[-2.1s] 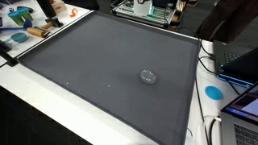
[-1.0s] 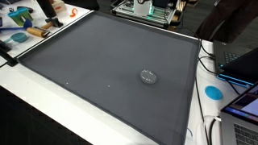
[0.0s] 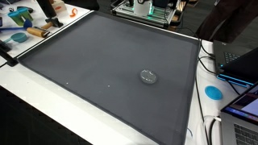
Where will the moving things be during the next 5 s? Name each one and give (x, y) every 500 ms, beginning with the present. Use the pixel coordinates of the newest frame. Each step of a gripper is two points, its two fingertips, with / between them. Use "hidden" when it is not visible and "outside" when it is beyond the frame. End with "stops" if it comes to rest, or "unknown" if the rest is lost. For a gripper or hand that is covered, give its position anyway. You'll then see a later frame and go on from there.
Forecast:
gripper: (132, 6)/outside (133, 16)/(165, 8) (152, 24)/(183, 17) (154, 40)/(181, 38) (156, 50)/(180, 51) (157, 58)/(178, 60) (156, 66)/(177, 70) (152, 69)/(173, 76) (145, 70)/(167, 79) (138, 72)/(163, 82) (133, 69)/(157, 78)

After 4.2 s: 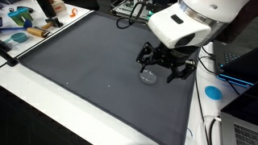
gripper: (142, 71)/(166, 80) (135, 72)/(160, 81) (131, 68)/(156, 74) (129, 66)/(151, 68) (130, 62)/(152, 60) (135, 58)/(156, 55) (139, 52)/(161, 49) (144, 48)/(167, 44) (148, 44)/(171, 41) (148, 42)/(172, 40) (148, 47)/(171, 45)

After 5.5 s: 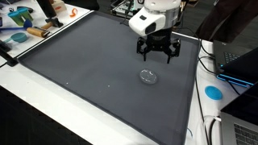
gripper: (145, 60)/(166, 62) (142, 67)/(162, 71) (140, 70)/(158, 75) (140, 72)/(155, 76) (144, 74)/(151, 76) (147, 75)/(148, 76) (148, 76)/(148, 76) (147, 76)/(148, 76) (143, 74)/(155, 77) (144, 70)/(164, 75) (148, 59)/(171, 62)

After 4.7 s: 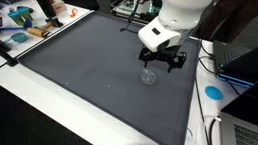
gripper: (146, 66)/(166, 71) (149, 56)/(173, 58) (150, 46)/(179, 44) (142, 40)/(171, 33) (133, 42)/(158, 32) (130, 46)/(152, 36) (126, 50)/(147, 42) (126, 51)/(146, 44) (129, 50)/(149, 43) (135, 48)/(156, 40) (145, 42)/(169, 36)

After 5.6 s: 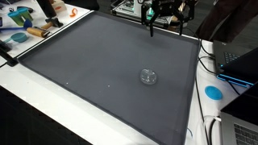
gripper: (153, 36)/(178, 35) (159, 33)/(185, 36) (158, 42)/(181, 48) (157, 56)/(178, 62) (155, 64)/(175, 71) (151, 71)/(172, 78) (147, 74)/(168, 81) (144, 74)/(167, 81) (142, 74)/(165, 81) (141, 71)/(165, 77) (144, 61)/(169, 67)

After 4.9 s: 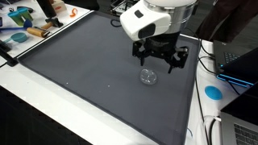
gripper: (142, 65)/(167, 71) (147, 52)/(173, 58) (147, 51)/(172, 57) (145, 56)/(166, 67) (149, 63)/(163, 79) (150, 66)/(157, 82) (147, 65)/(152, 80) (145, 65)/(150, 80) (145, 65)/(149, 79) (145, 67)/(149, 80) (145, 70)/(149, 82)

